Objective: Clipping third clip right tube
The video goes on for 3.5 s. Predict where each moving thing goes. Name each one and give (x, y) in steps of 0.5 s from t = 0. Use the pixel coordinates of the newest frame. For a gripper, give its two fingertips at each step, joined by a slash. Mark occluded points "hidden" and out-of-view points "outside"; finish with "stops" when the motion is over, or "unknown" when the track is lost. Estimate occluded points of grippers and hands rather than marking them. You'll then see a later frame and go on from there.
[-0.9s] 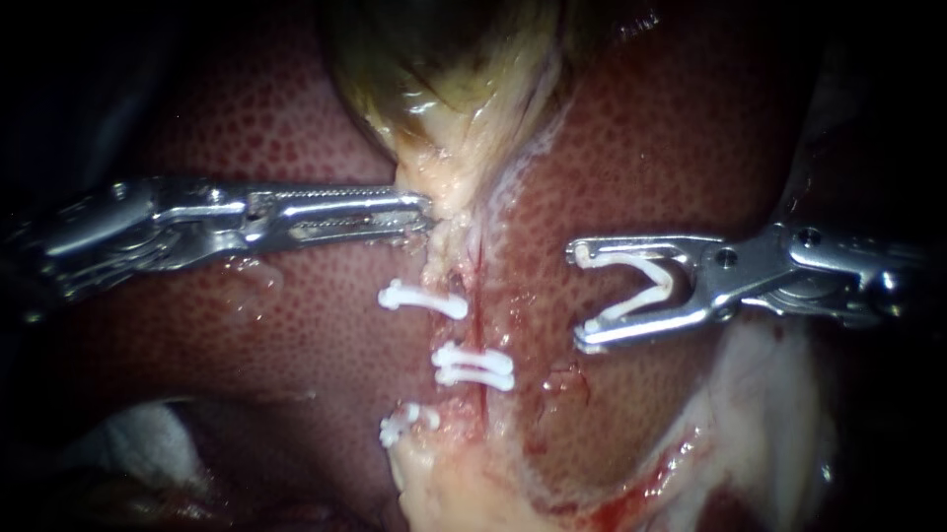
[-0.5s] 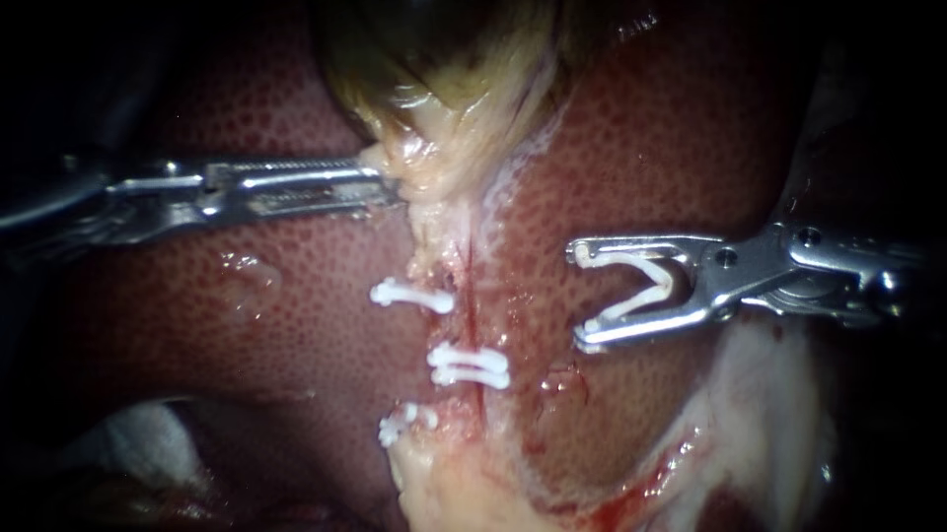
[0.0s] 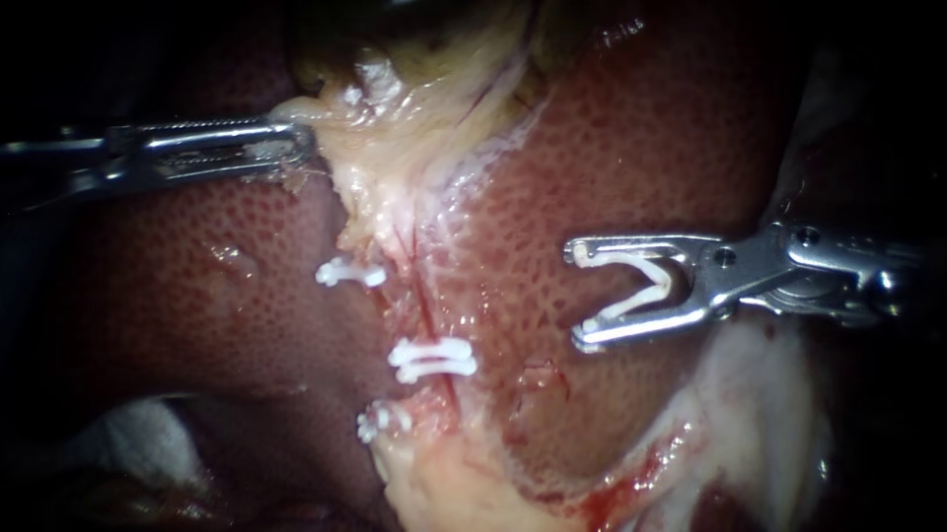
white surgical clip: (624, 287) (544, 295) (463, 303) (437, 308) (425, 312) (421, 308) (422, 299) (423, 294)
right gripper: (565, 251)/(574, 340) (499, 259)/(495, 342) (433, 267)/(415, 344) (405, 274)/(388, 349) (386, 280)/(374, 354) (378, 284)/(369, 342) (376, 287)/(371, 317) (374, 288)/(371, 303)

